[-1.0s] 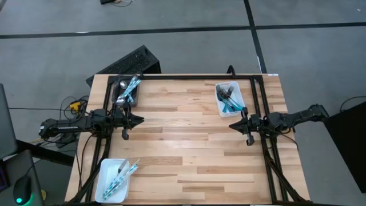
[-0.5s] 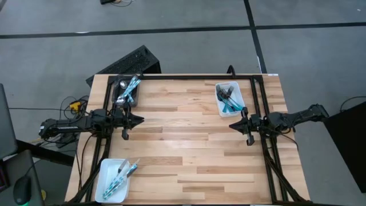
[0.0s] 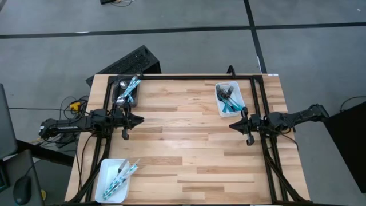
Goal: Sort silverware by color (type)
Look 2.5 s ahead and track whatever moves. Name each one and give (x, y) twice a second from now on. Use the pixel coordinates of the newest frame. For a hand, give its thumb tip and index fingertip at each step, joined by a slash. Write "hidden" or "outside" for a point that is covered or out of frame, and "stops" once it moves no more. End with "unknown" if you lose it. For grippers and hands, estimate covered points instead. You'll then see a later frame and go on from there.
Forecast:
human hand: outside outside (7, 189)/(19, 187) (12, 183)/(25, 181) (16, 183)/(27, 182) (16, 183)/(27, 181)

